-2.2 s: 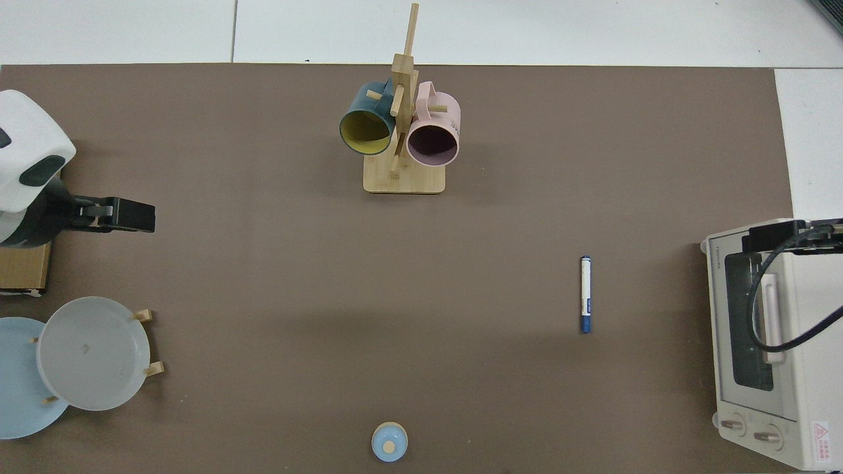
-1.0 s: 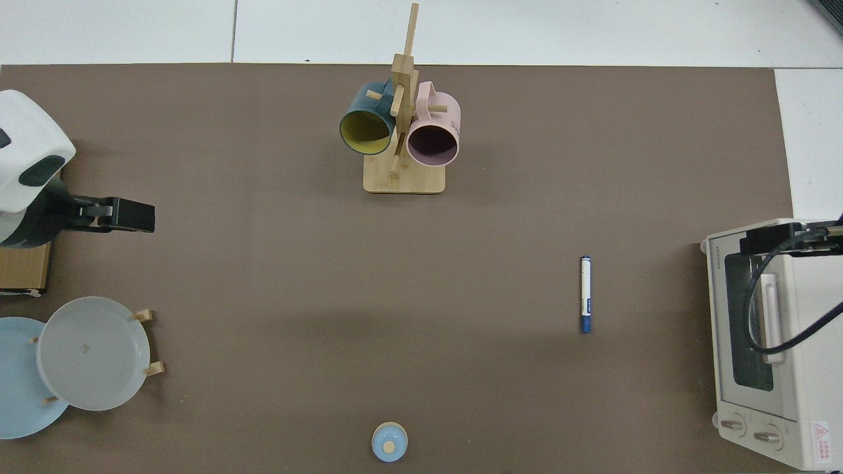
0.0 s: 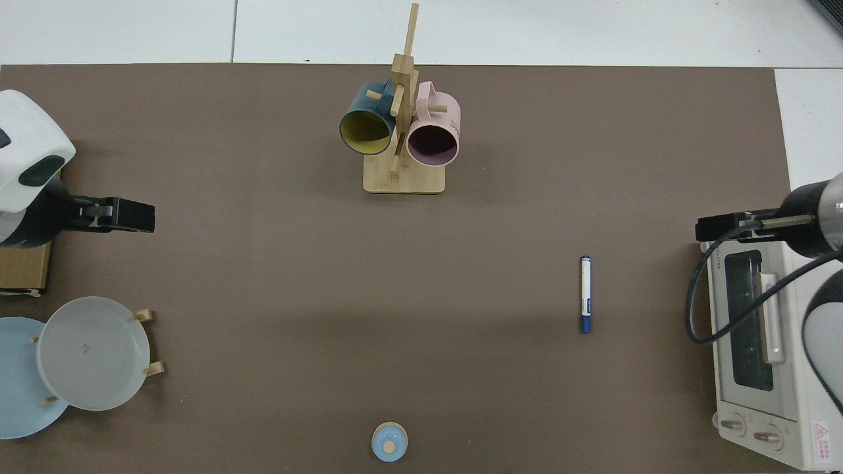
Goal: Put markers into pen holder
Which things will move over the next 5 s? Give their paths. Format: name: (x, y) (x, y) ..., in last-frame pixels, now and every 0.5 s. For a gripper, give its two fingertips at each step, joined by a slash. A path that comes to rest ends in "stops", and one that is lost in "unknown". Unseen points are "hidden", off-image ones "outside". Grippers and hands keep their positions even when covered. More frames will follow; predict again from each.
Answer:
white marker with blue cap: (586, 294) (586, 294) (586, 294) hidden hidden hidden (519, 284) (436, 280) (385, 269) (366, 263) (360, 265)
robot's left gripper: (149, 224)/(74, 223) (157, 248)/(82, 247) (236, 269)/(167, 247) (250, 275)/(202, 223) (243, 279)/(217, 214) (266, 288)/(253, 219) (278, 296)/(267, 228) (281, 298)/(268, 231) (305, 306)/(284, 244) (336, 327)/(309, 262) (336, 317)/(312, 256)
robot's right gripper: (706, 216)/(645, 220) (640, 241)/(589, 240) (622, 264)/(575, 262) (611, 272)/(566, 268) (594, 272)/(571, 270) (585, 266)/(577, 264) (529, 260)/(521, 256) (456, 261)/(450, 254) (411, 261)/(407, 251) (387, 266)/(384, 256) (381, 268)/(378, 257)

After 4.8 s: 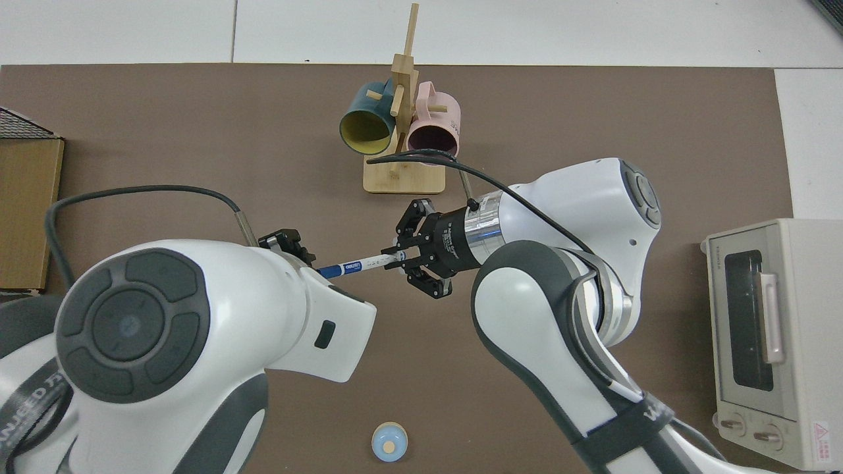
white marker with blue cap: (361, 265) (358, 266) (358, 266) (353, 269) (292, 254) (170, 232) (76, 228) hidden hidden hidden hidden
robot's left gripper: (336, 318)/(311, 255) (336, 311)/(316, 259) (329, 283)/(325, 270) (325, 283)/(321, 272) (272, 274)/(268, 263) (135, 251)/(127, 241) outside outside outside outside outside
robot's right gripper: (380, 269)/(377, 258) (381, 268)/(378, 257) (380, 269)/(378, 258) (382, 273)/(377, 249) (429, 280)/(402, 227) (548, 241)/(495, 219) (670, 196)/(605, 205) (760, 232)/(692, 236) (776, 238)/(707, 240) (770, 247)/(701, 249) (770, 248)/(701, 249)

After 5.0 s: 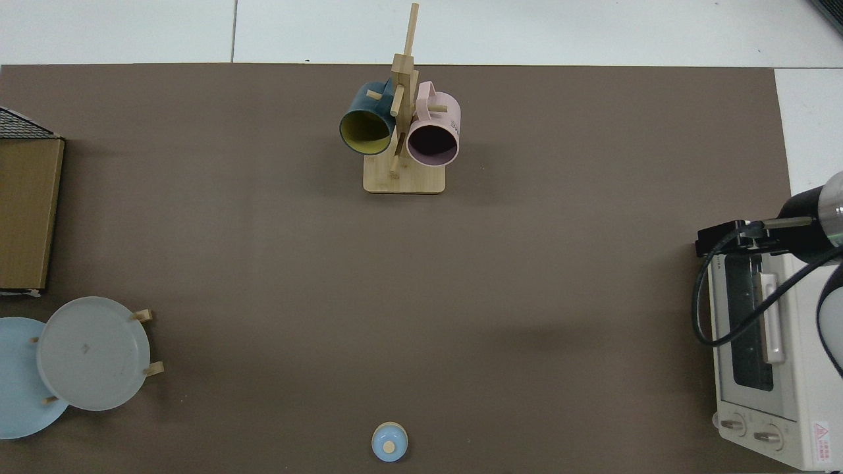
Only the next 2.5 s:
robot's left gripper: outside outside outside (144, 256)/(109, 200) (168, 246)/(106, 220) (150, 238)/(82, 222)

